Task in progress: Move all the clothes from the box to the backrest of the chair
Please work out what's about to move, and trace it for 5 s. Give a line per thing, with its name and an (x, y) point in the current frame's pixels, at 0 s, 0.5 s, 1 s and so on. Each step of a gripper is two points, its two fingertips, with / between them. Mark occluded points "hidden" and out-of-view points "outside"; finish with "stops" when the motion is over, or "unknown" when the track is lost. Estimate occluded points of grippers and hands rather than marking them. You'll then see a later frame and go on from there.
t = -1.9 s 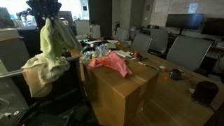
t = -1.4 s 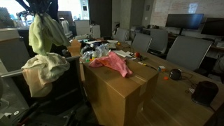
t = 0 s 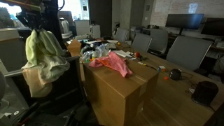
light green cloth: (43, 45) (46, 49) (49, 51) (52, 53) (54, 55) stops
gripper: (39, 35)/(37, 35) (49, 41)/(47, 41) (60, 44)/(59, 44) (62, 45)/(60, 45) (65, 49)/(63, 49) (65, 56)/(64, 56) (65, 58)/(64, 58) (66, 57)/(63, 57) (70, 54)/(60, 54) (73, 50)/(61, 51) (80, 43)/(69, 43)

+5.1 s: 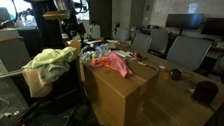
gripper: (83, 40)/(72, 40) (94, 31)/(84, 30) (111, 30)/(102, 27) (121, 45)/(114, 39) (126, 57)/(121, 50) (128, 67)/(124, 60) (126, 73)/(123, 65) (127, 75)/(124, 67) (126, 76)/(123, 68) (124, 75)/(120, 68) (124, 77)/(120, 70)

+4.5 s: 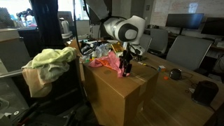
pink garment with orange print: (111, 64) (111, 64) (110, 64) (110, 64) (115, 63) (127, 60) (134, 52) (117, 42) (90, 51) (65, 62) (51, 70)
gripper: (124, 75)/(120, 68) (124, 77)/(120, 70) (123, 79)/(120, 73) (121, 78)/(121, 76) (128, 69)/(128, 69) (139, 48)/(139, 48) (135, 25)/(135, 25) (120, 11)/(120, 11) (90, 19)/(90, 19) (63, 28)/(63, 28) (46, 32)/(46, 32)

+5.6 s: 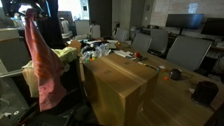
pink garment with orange print: (46, 64) (42, 61) (38, 57) (34, 52) (36, 55) (38, 59) (38, 62) stops
gripper: (36, 28)/(36, 28) (35, 27)/(35, 27) (36, 28)/(36, 28) (34, 28)/(34, 28) (34, 32)/(34, 32) (40, 42)/(40, 42) (47, 49)/(47, 49) (55, 48)/(50, 49) (60, 42)/(49, 44) (65, 29)/(52, 31) (86, 23)/(73, 24)

